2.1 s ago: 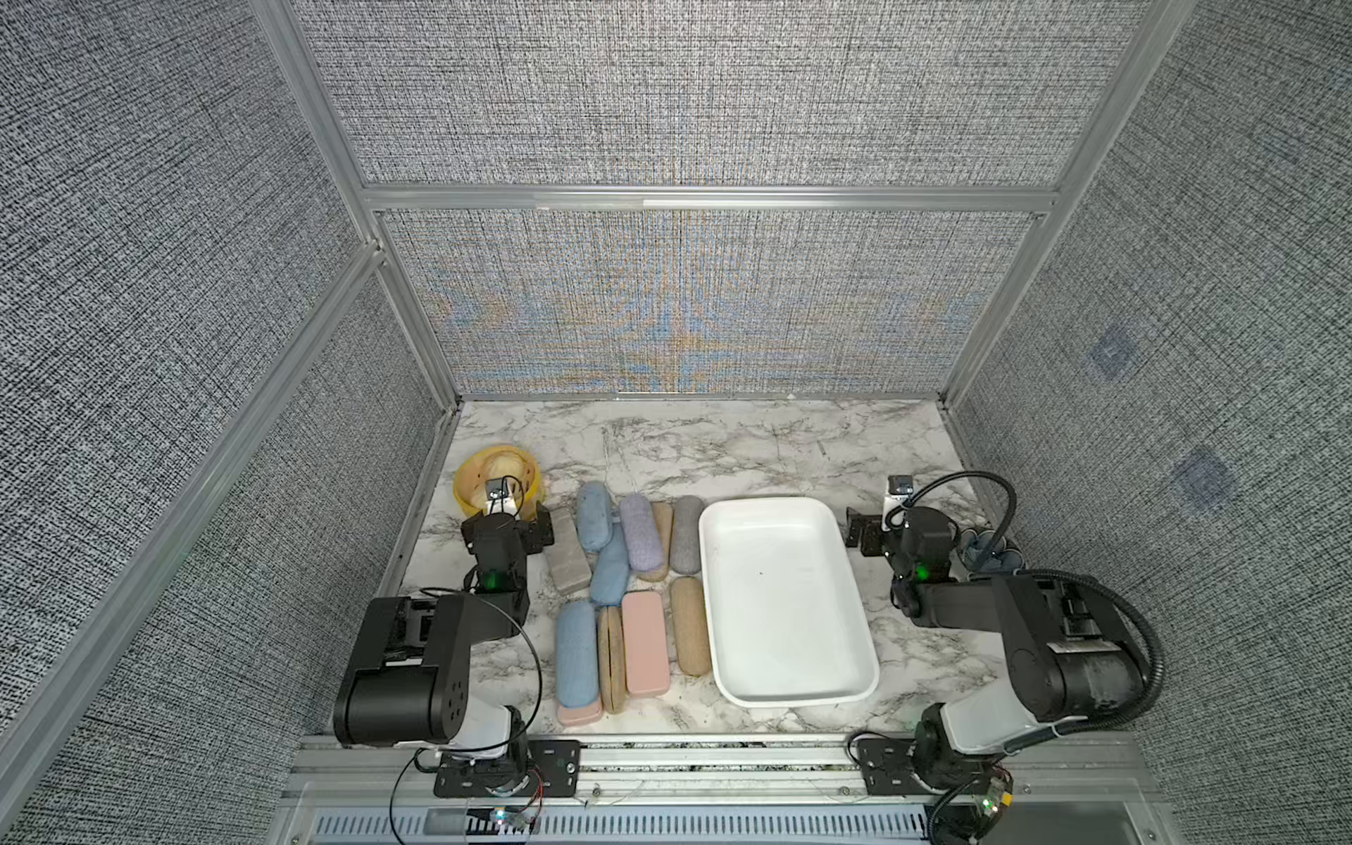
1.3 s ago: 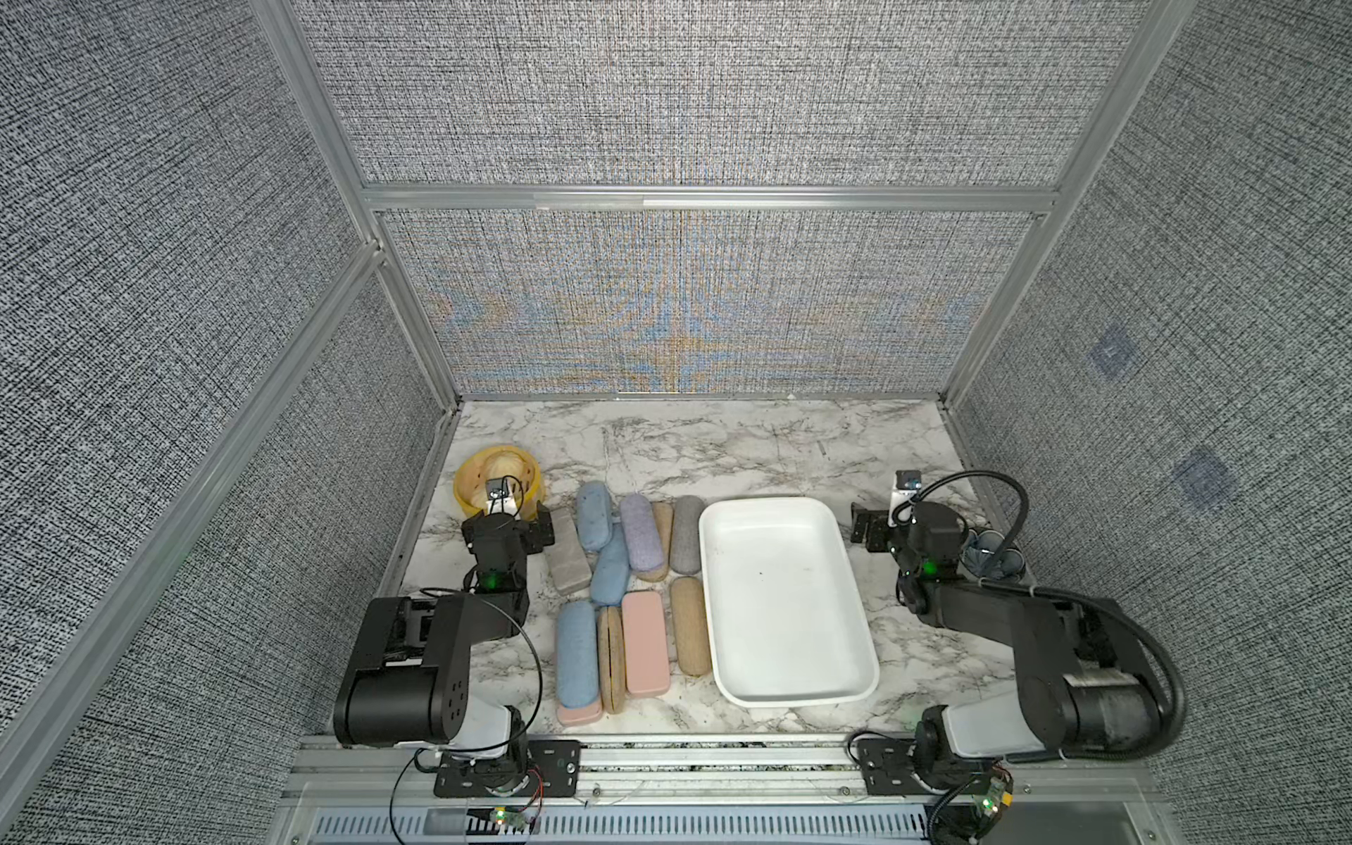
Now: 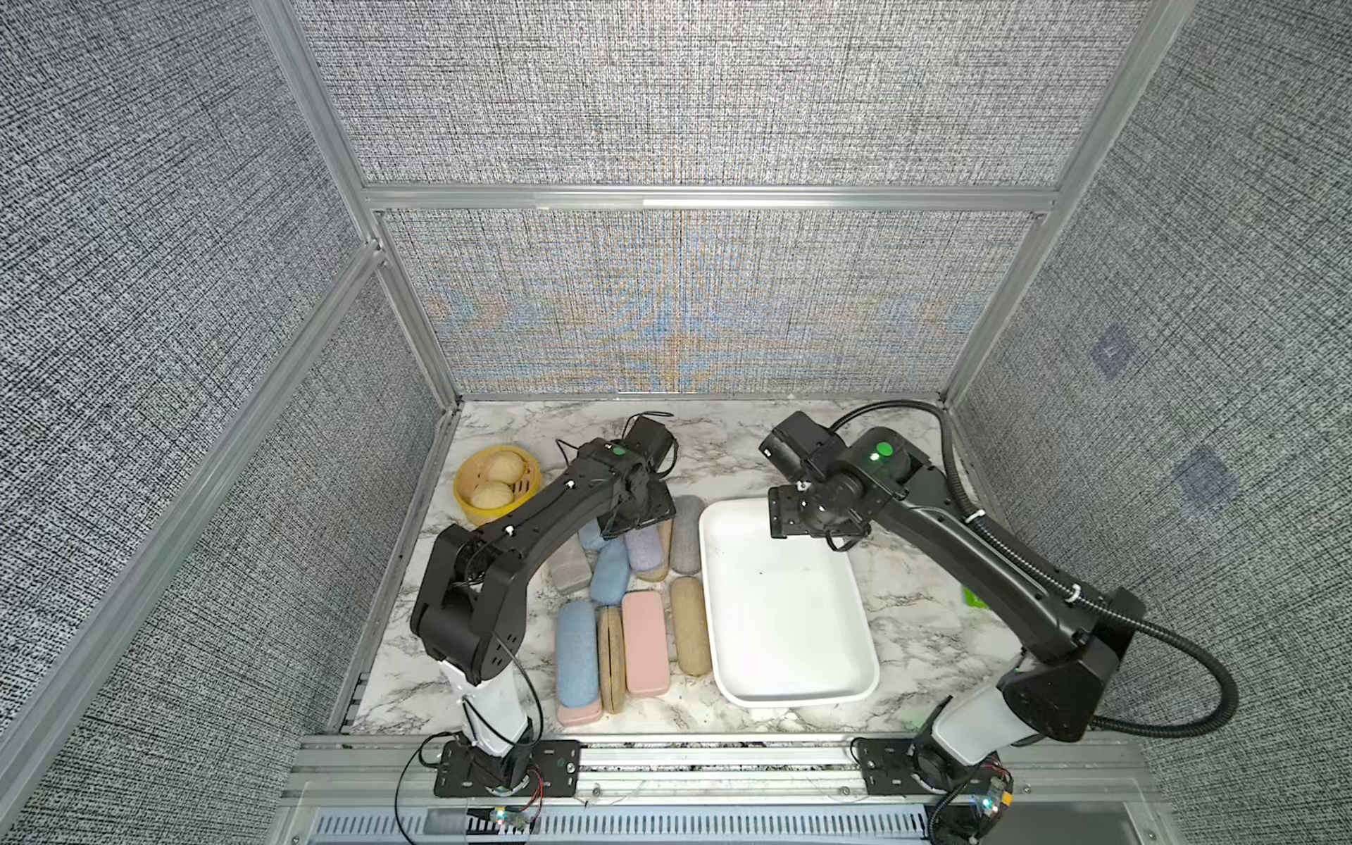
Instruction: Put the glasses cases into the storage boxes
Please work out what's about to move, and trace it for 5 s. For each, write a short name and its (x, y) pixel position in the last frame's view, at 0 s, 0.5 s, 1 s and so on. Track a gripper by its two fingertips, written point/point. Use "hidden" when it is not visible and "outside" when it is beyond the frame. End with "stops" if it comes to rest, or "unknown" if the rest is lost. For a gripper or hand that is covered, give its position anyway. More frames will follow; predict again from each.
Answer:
purple glasses case: (640, 532) (644, 532) (663, 515) (703, 521) (745, 550) (740, 557) (735, 557) (733, 558) hidden hidden (733, 558)
robot's left gripper: (620, 528)/(661, 514) (625, 540)/(660, 529) (627, 538)/(654, 530) (707, 507)/(740, 503) (729, 549)/(761, 547) (723, 556)/(753, 552) (716, 558)/(755, 554) (699, 513)/(754, 507) (530, 503)/(592, 492) (505, 575)/(564, 550) (511, 600)/(564, 569)
robot's right gripper: (780, 521)/(830, 520) (822, 521)/(873, 526) (842, 515)/(893, 523) (862, 509)/(913, 521) (878, 523)/(930, 537) (878, 526)/(930, 540) (879, 526)/(931, 540) (834, 526)/(885, 533) (657, 607)/(701, 592) (607, 641)/(646, 622) (602, 650)/(636, 632)

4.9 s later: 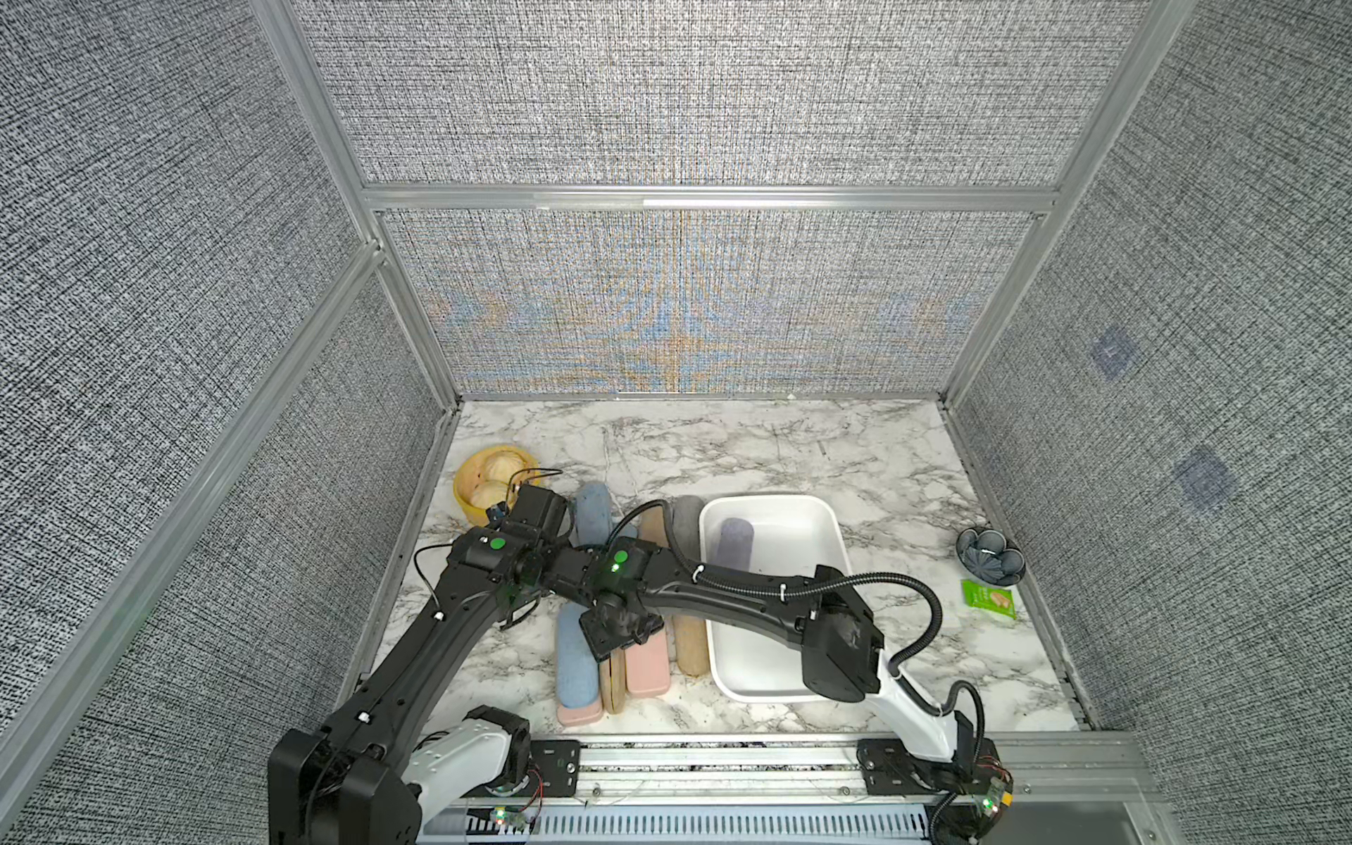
tan glasses case: (611, 657) (611, 657) (611, 657) (613, 657) (624, 647) (659, 606) (773, 575) (769, 560) (762, 556) (777, 558) (777, 558)
robot's left gripper: (513, 597)/(566, 567) (507, 619)/(555, 582) (470, 583)/(522, 552) (470, 613)/(520, 579) (480, 628)/(527, 591) (508, 623)/(551, 588) (540, 631)/(585, 602) (545, 635)/(590, 607) (549, 644)/(597, 616) (546, 650)/(595, 624) (551, 659)/(595, 636)
robot's right gripper: (602, 649)/(637, 630) (600, 656)/(637, 633) (591, 652)/(629, 631) (605, 653)/(637, 636) (602, 645)/(623, 635) (644, 584)/(663, 577) (765, 558)/(781, 559) (764, 545)/(777, 549) (751, 538)/(770, 544) (760, 523)/(794, 529) (766, 518)/(802, 520)

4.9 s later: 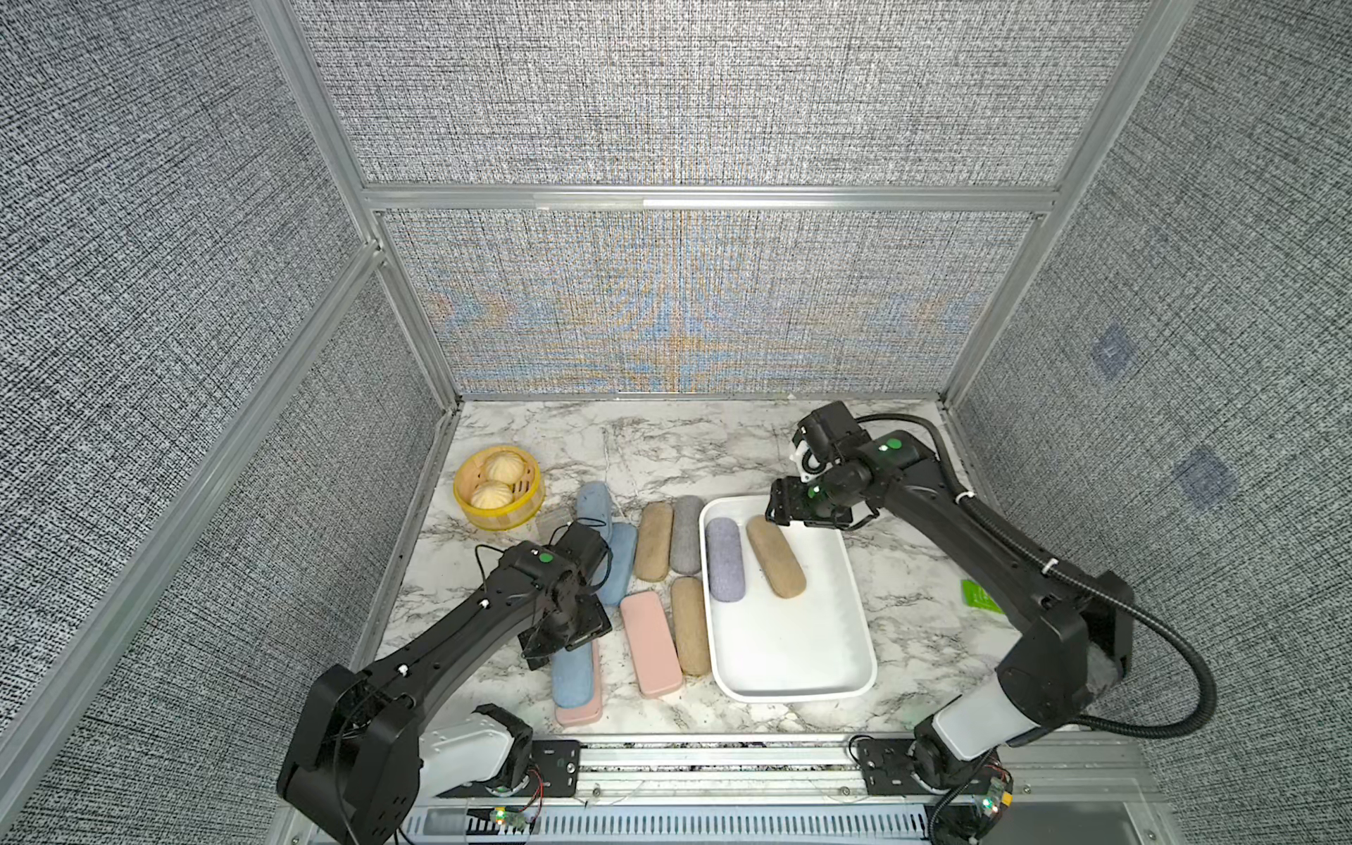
blue glasses case: (572, 653) (577, 651) (579, 644) (613, 568) (738, 540) (802, 533) (805, 540) (802, 546) (804, 557) stops
robot's left gripper: (549, 658)/(595, 635) (557, 659)/(595, 639) (559, 651)/(595, 634) (597, 567)/(633, 552) (742, 511)/(776, 504) (798, 535)/(829, 525) (793, 541)/(824, 530) (786, 545)/(817, 535) (781, 548)/(824, 535) (759, 507)/(811, 498) (601, 528)/(662, 528)
robot's right gripper: (766, 517)/(803, 519) (760, 526)/(792, 526) (777, 525)/(808, 526) (825, 507)/(857, 514) (885, 538)/(918, 552) (897, 567)/(931, 583) (898, 554)/(931, 570) (901, 550)/(934, 565) (899, 552)/(932, 567) (837, 589)/(853, 592) (799, 590)/(810, 590)

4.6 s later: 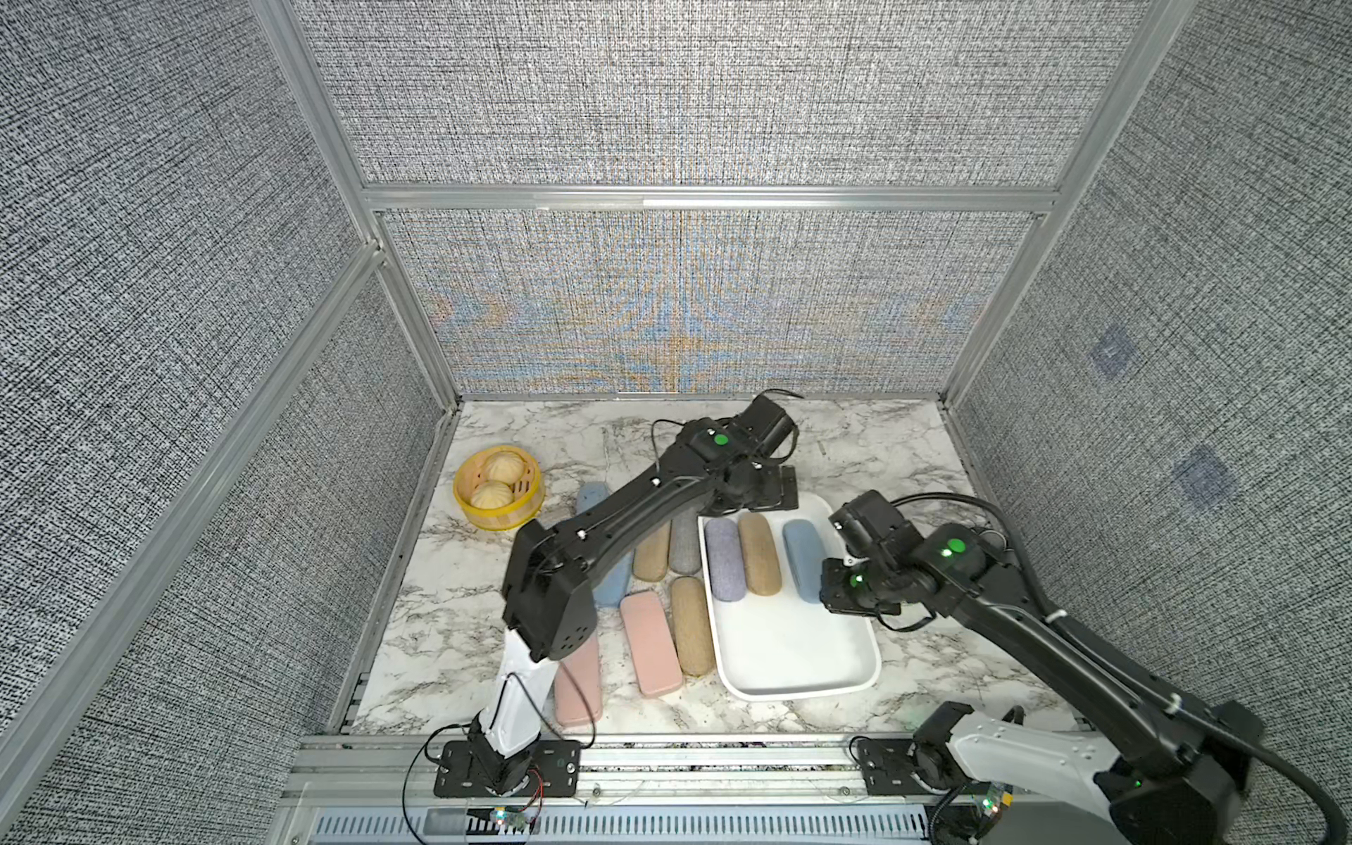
tan glasses case: (691, 625) (691, 625) (691, 625) (691, 625) (691, 625) (692, 625) (692, 627) (705, 616) (733, 604) (779, 632) (766, 644)
robot's left gripper: (732, 503)/(789, 499) (576, 538)/(637, 533) (538, 573)/(596, 555) (548, 603)/(593, 582) (543, 619)/(588, 593) (540, 615)/(589, 588) (531, 614)/(582, 587) (532, 607)/(582, 582) (548, 593)/(594, 570) (560, 595)/(604, 572) (561, 600)/(605, 578)
robot's right gripper: (822, 595)/(835, 597) (797, 587)/(807, 587) (772, 585)/(801, 581) (668, 595)/(692, 586) (666, 604)/(694, 595) (673, 607)/(708, 597) (669, 608)/(701, 602) (654, 589)/(682, 583) (710, 565)/(740, 557) (748, 605)/(778, 598) (737, 618)/(765, 611)

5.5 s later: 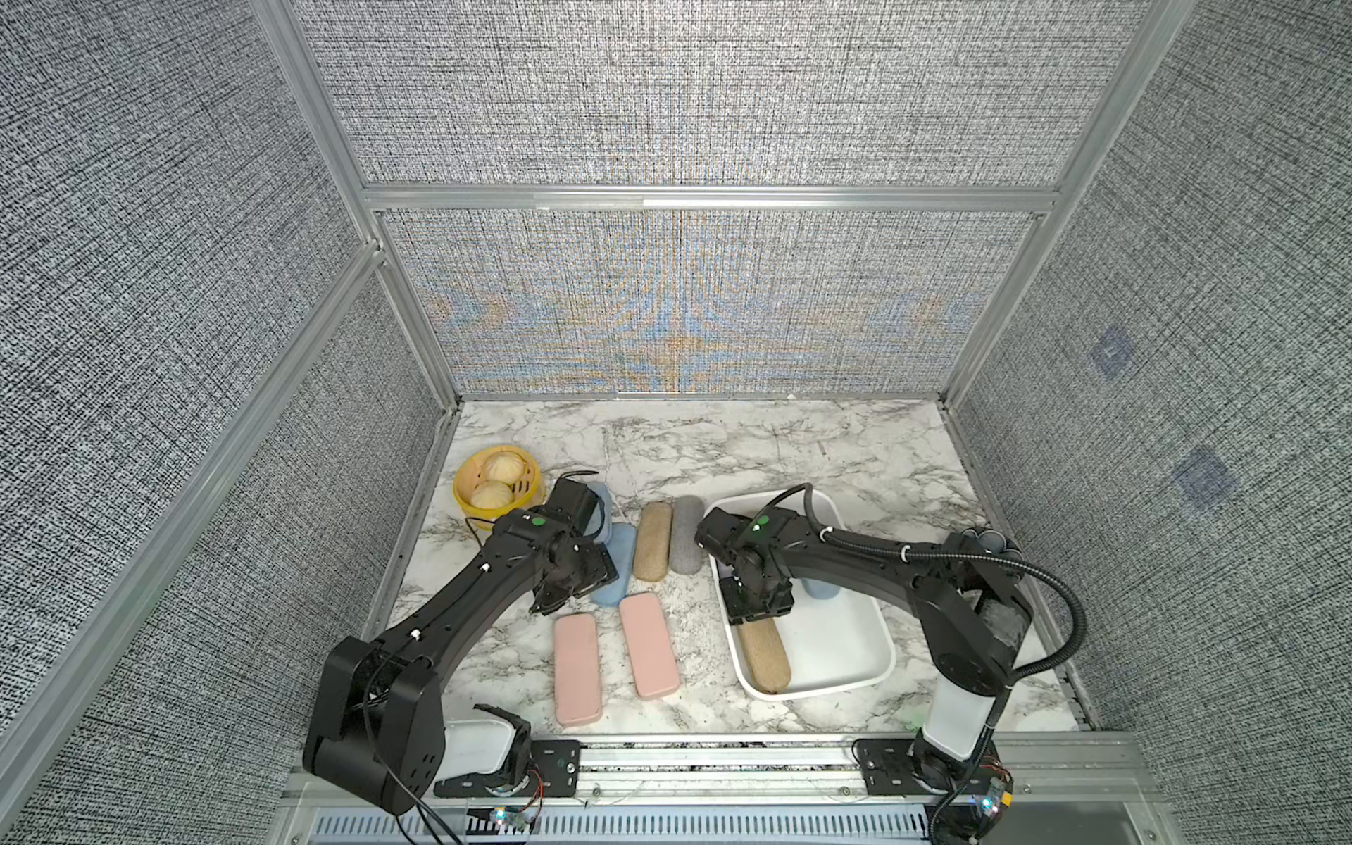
robot's left gripper: (565, 600)/(607, 578) (566, 598)/(609, 577) (572, 593)/(614, 572) (601, 558)/(644, 544) (636, 517)/(675, 516) (583, 508)/(624, 498) (578, 531)/(618, 513) (587, 530)/(623, 511) stops
robot's right gripper: (736, 620)/(764, 614) (730, 612)/(762, 607) (729, 614)/(765, 610) (734, 586)/(773, 584) (774, 570)/(809, 572) (778, 575)/(818, 578) (782, 579)/(821, 583) (785, 578)/(824, 582) stops

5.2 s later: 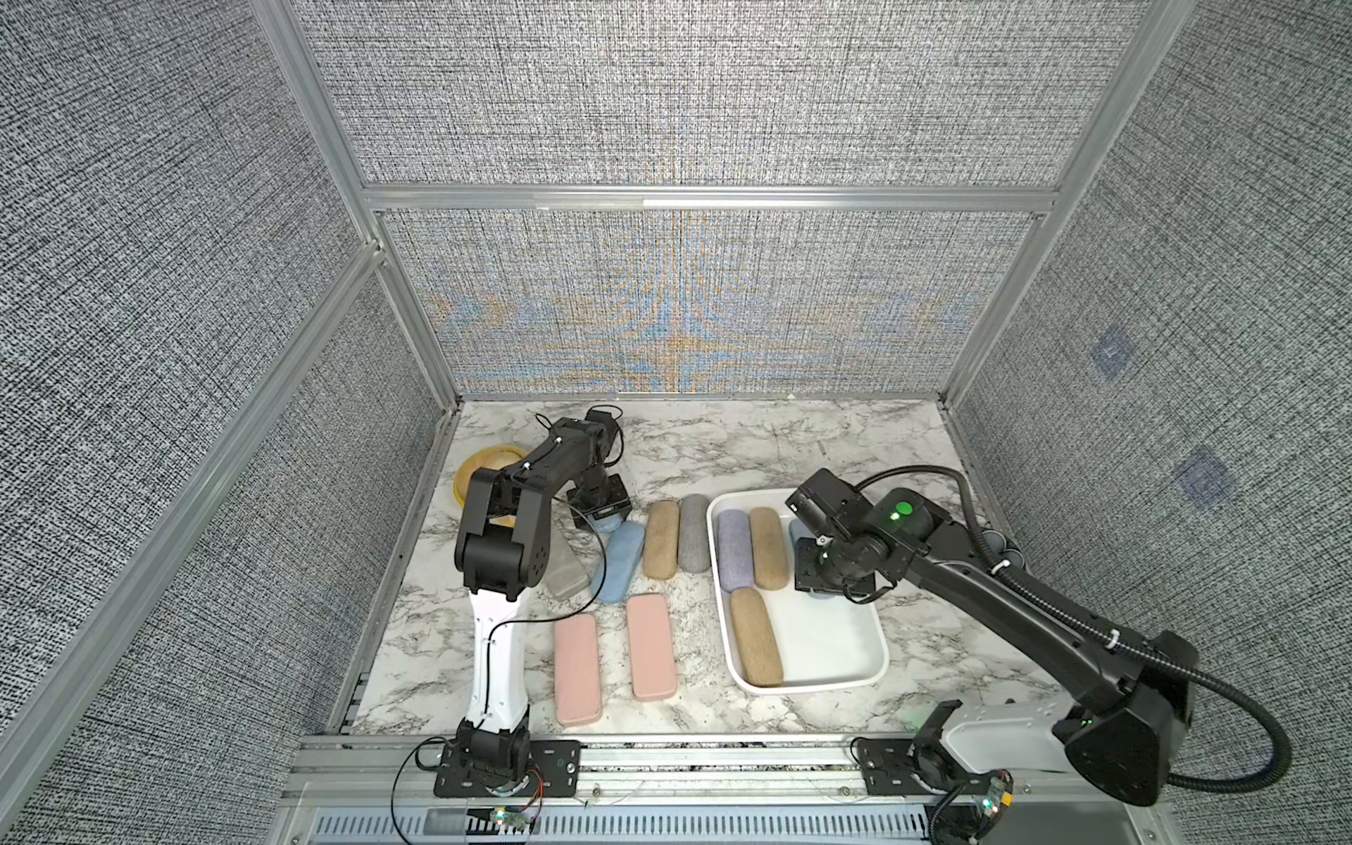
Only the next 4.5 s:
blue glasses case: (604, 507) (626, 500) (683, 505) (801, 574) (819, 606) (813, 617) (813, 632) (811, 632) (803, 634) (792, 634)
robot's left gripper: (593, 530)/(622, 519) (593, 517)/(620, 508) (680, 524)/(713, 520) (795, 599)/(829, 587) (813, 638)/(844, 621) (810, 653)/(843, 628) (798, 626)/(837, 599) (648, 506)/(708, 484) (595, 516)/(652, 498) (598, 530)/(651, 515)
robot's right gripper: (796, 578)/(828, 581) (797, 575)/(828, 579) (843, 554)/(876, 562) (877, 567)/(911, 579) (879, 575)/(912, 587) (872, 575)/(905, 587) (853, 603)/(882, 612) (794, 625)/(837, 634) (767, 632)/(808, 636) (770, 609)/(816, 615)

